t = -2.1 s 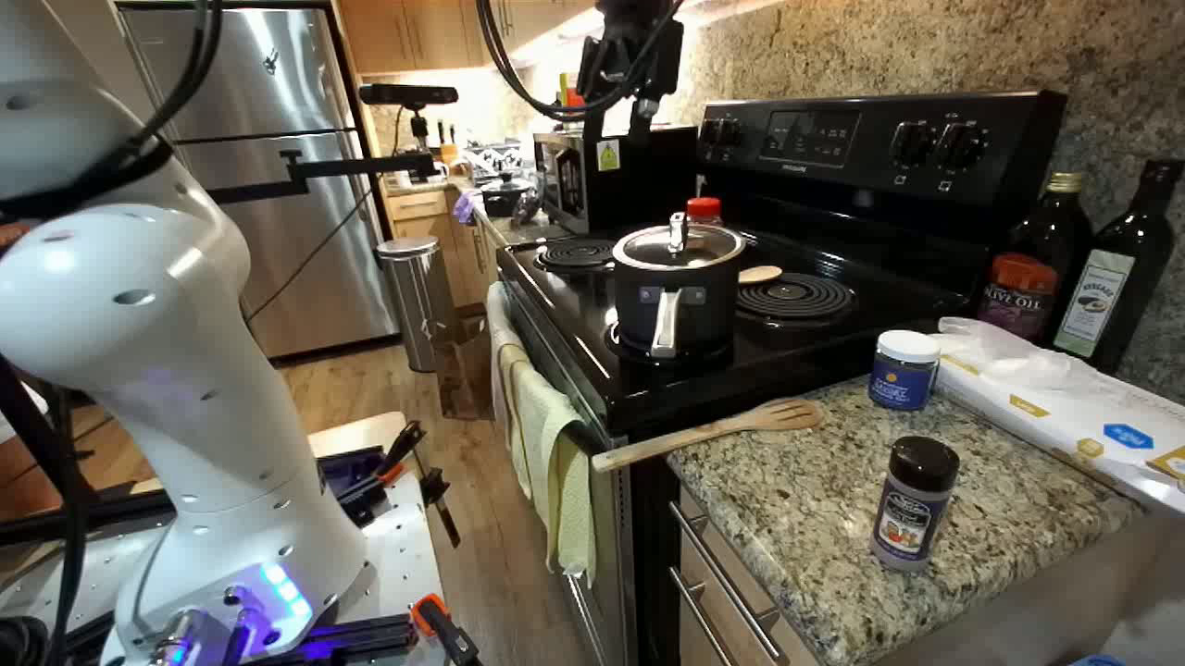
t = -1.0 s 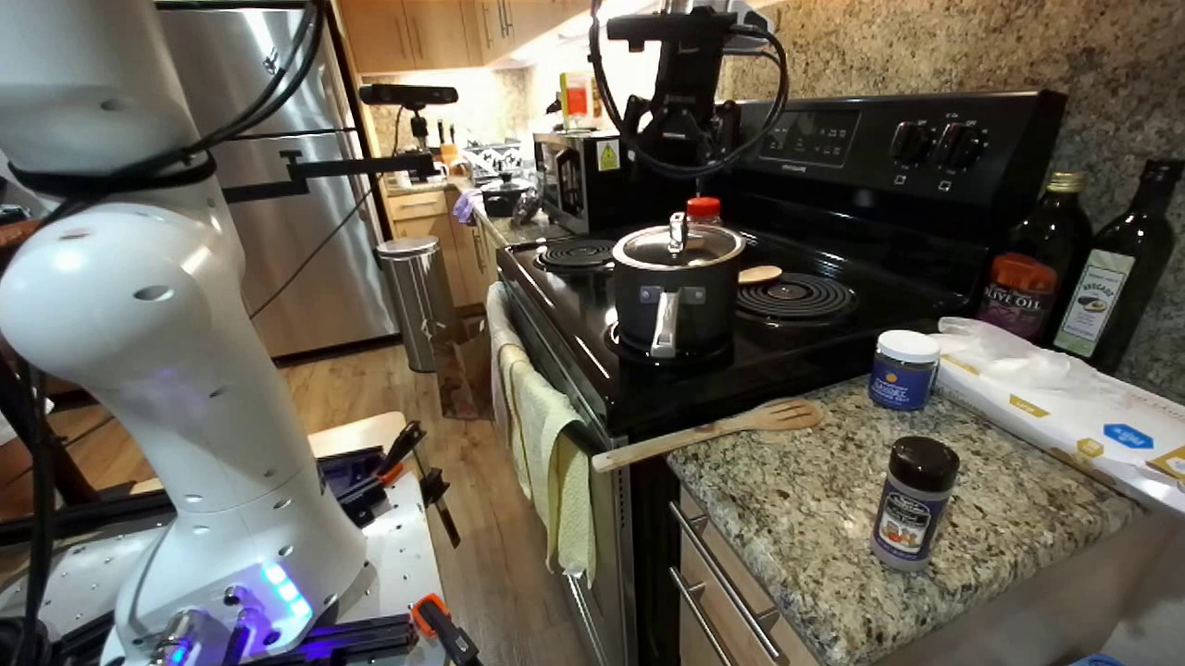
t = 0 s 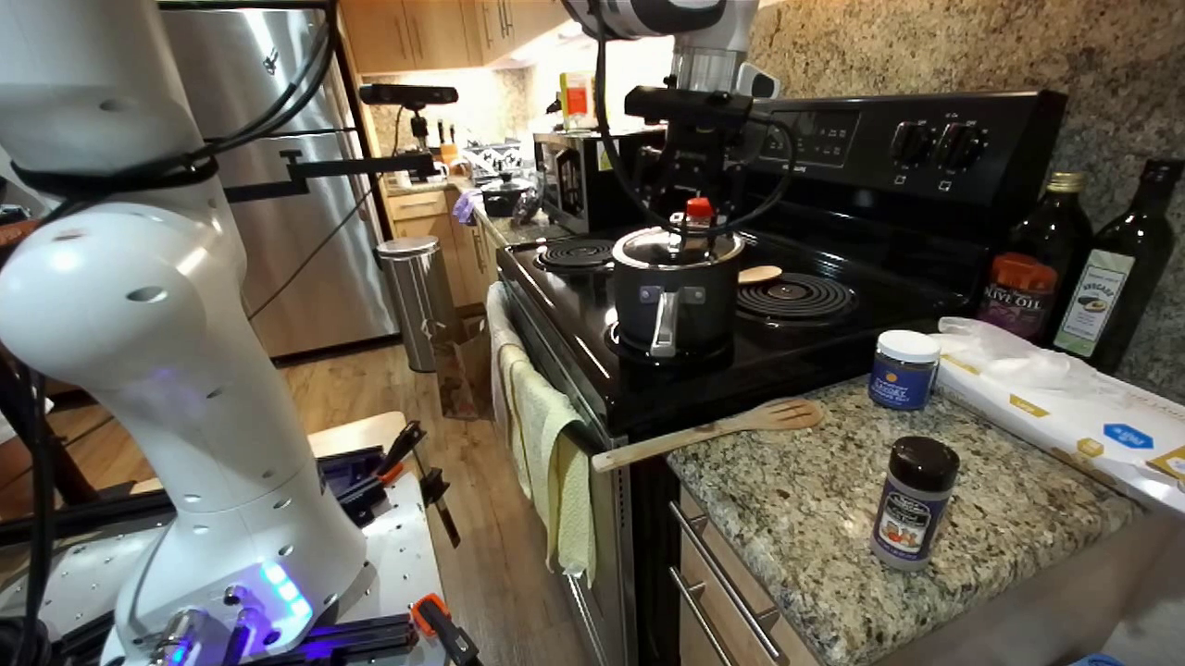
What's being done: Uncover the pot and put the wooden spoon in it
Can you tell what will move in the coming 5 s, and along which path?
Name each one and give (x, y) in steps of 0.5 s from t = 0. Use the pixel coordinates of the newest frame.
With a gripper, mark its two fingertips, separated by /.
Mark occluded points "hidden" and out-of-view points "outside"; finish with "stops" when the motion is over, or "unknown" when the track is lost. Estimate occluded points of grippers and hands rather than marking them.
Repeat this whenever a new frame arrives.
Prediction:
glass pot lid: (678, 242) (678, 242) (684, 240) (696, 231) (744, 234) (802, 256) (838, 316) (845, 376) (837, 405) (827, 426) (842, 444)
gripper: (709, 241)/(653, 229) (695, 238)/(668, 233) (689, 234)/(676, 231) (695, 222)/(682, 220) (748, 209)/(734, 206) (802, 240)/(788, 233) (840, 306)/(829, 297) (848, 371)/(840, 359) (842, 394)/(835, 382) (830, 414)/(824, 402) (845, 434)/(839, 422)

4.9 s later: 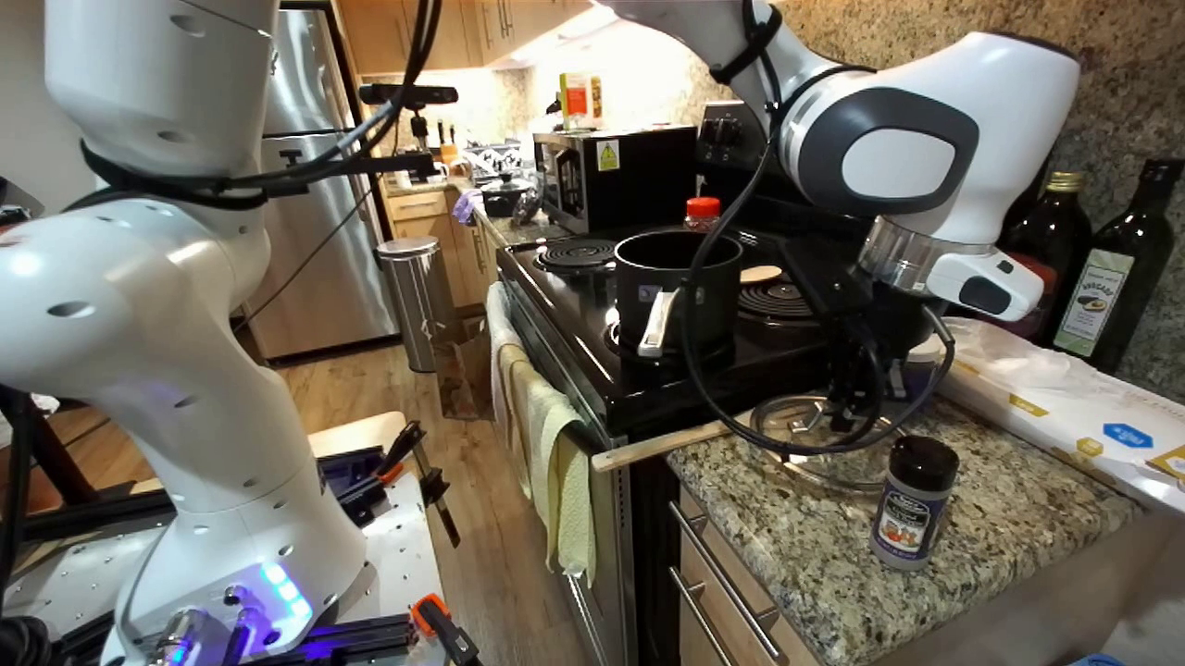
glass pot lid: (833, 440) (866, 454) (866, 446) (864, 437) (868, 438) (879, 449) (889, 459) stops
gripper: (837, 429)/(831, 417) (869, 444)/(862, 432) (852, 418)/(846, 406) (854, 416)/(848, 404) (868, 423)/(861, 411) (881, 440)/(874, 427) (894, 452)/(883, 432) (929, 403)/(897, 359) (916, 264)/(867, 229) (774, 255)/(745, 221) (781, 256)/(752, 223)

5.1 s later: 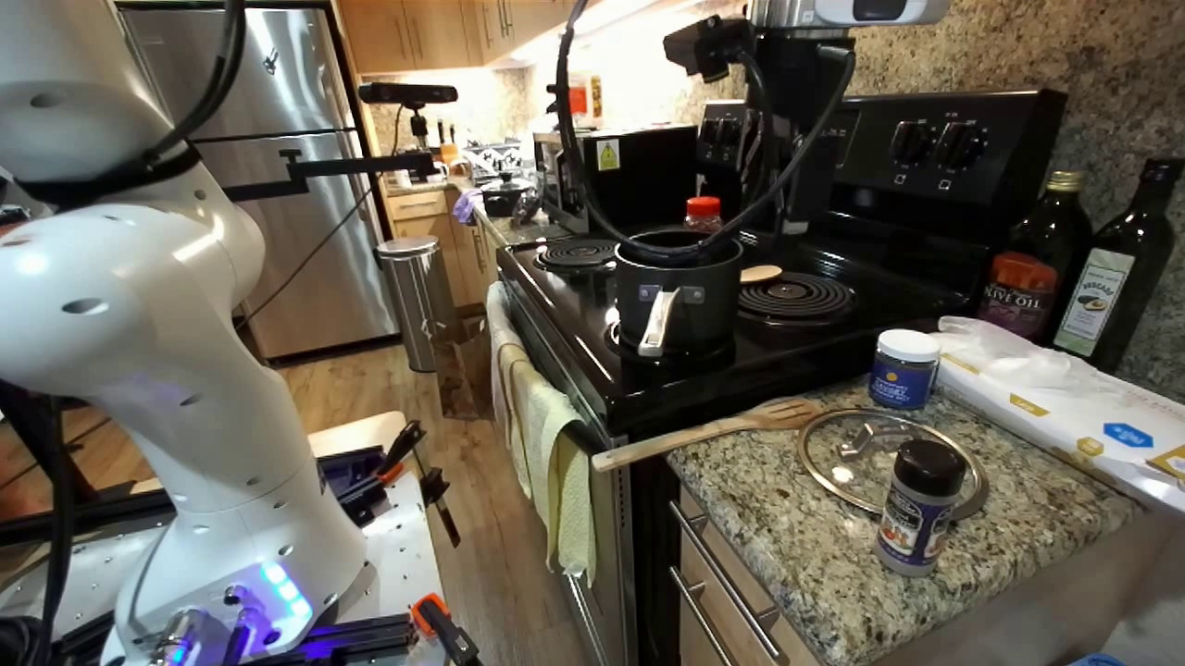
gripper: (781, 258)/(752, 226) (770, 321)/(743, 285) (736, 368)/(720, 323) (722, 396)/(710, 349) (728, 412)/(714, 364) (736, 416)/(719, 370) (750, 429)/(733, 381) (743, 435)/(726, 387) (740, 440)/(722, 392) (743, 448)/(724, 401) (734, 445)/(725, 421)

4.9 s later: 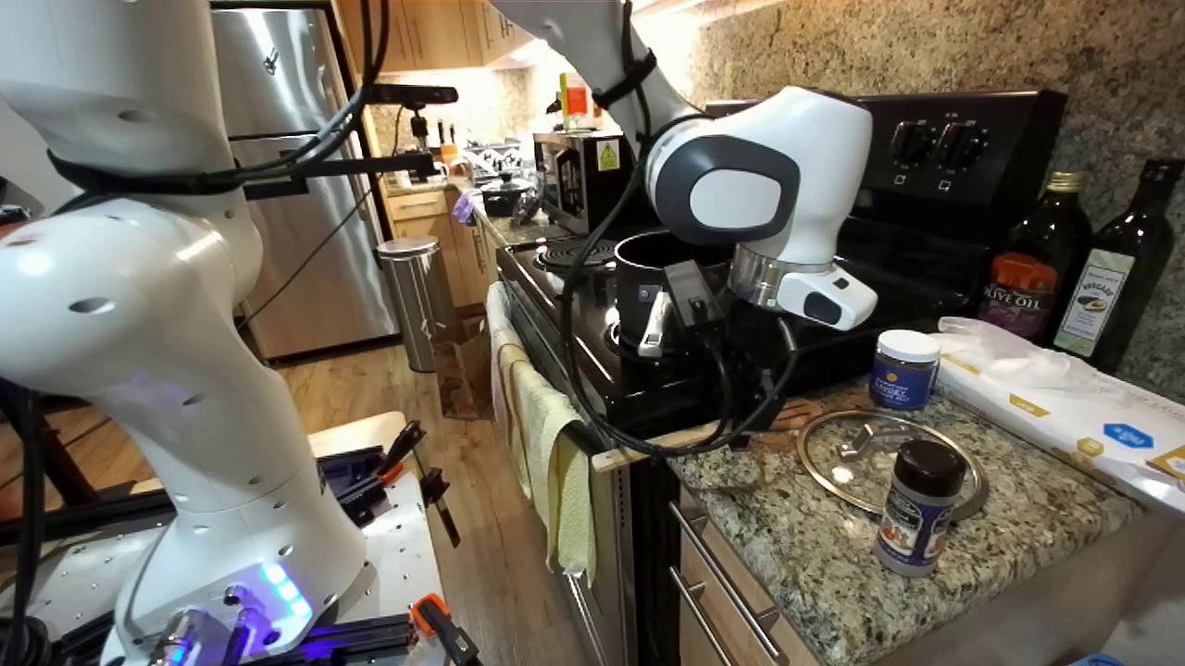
glass pot lid: (891, 461) (891, 461) (891, 461) (891, 461) (891, 461) (891, 461) (891, 461) (898, 465) (932, 483) stops
slotted wooden spoon: (717, 431) (717, 436) (724, 461) (724, 464) (724, 464) (724, 464) (724, 464) (725, 465) (730, 466) (733, 452) (747, 413)
gripper: (736, 445)/(725, 418) (729, 432)/(728, 429) (740, 448)/(740, 448) (751, 469)/(747, 453) (765, 479)/(747, 436) (762, 484)/(726, 436) (746, 486)/(707, 446) (732, 480)/(713, 462) (731, 476)/(718, 464) (734, 459)/(721, 448) (747, 424)/(732, 414)

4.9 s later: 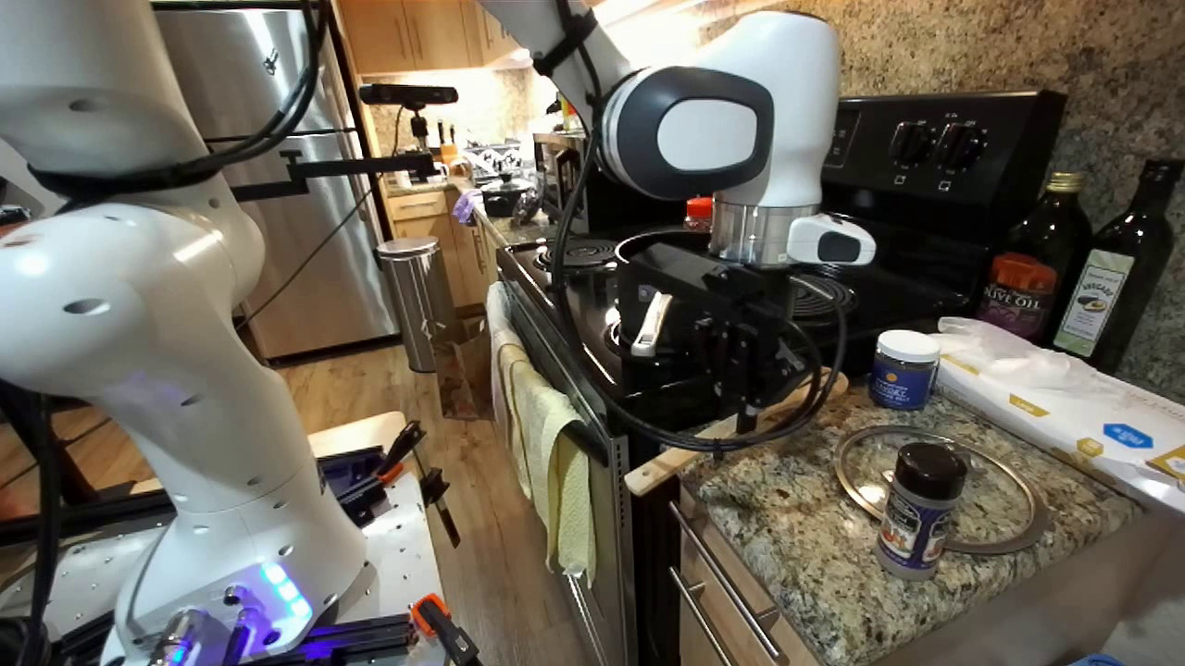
slotted wooden spoon: (741, 427) (765, 372) (771, 241) (743, 189) (724, 161) (721, 164) (720, 180) (701, 210) (695, 219) (700, 210) (682, 230)
gripper: (744, 431)/(729, 421) (766, 379)/(750, 370) (786, 218)/(766, 220) (763, 200)/(743, 204) (733, 137)/(714, 143) (743, 168)/(723, 171) (733, 177)/(714, 180) (709, 208)/(691, 211) (705, 220)/(687, 223) (714, 204)/(695, 208) (692, 229)/(673, 231)

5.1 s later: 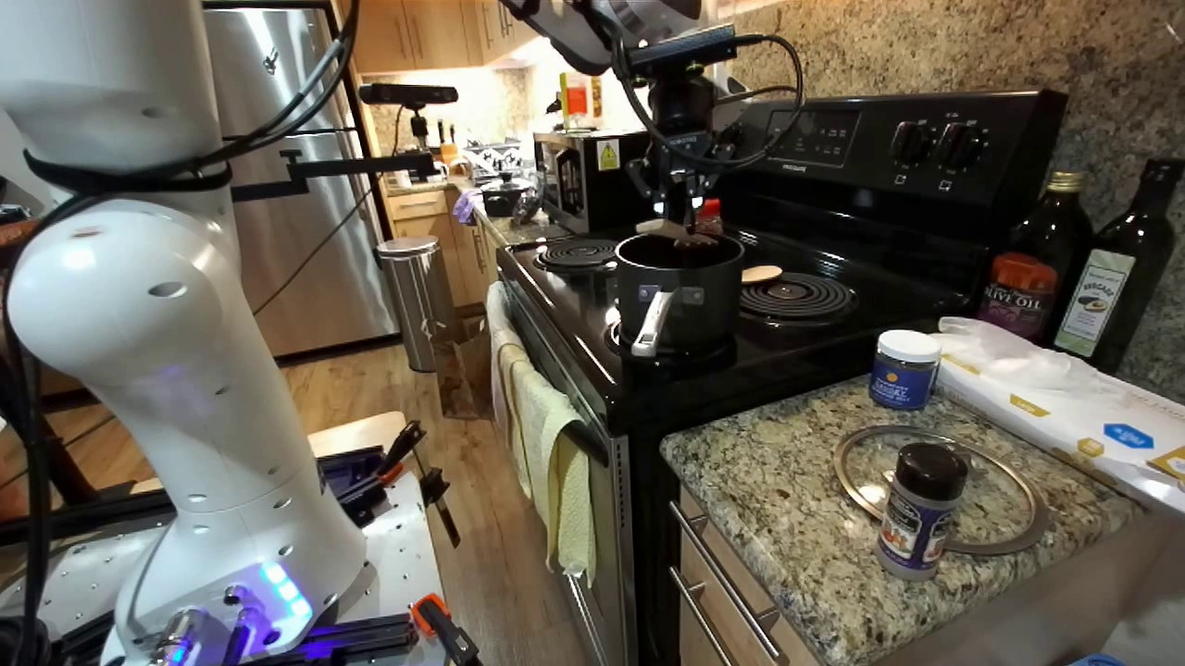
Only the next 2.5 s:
slotted wooden spoon: (679, 233) (687, 250) (697, 262) stops
gripper: (690, 231)/(671, 234) (702, 246)/(683, 247) (706, 257)/(685, 258) (721, 248)/(670, 251) (723, 203)/(653, 202) (671, 204)/(607, 192)

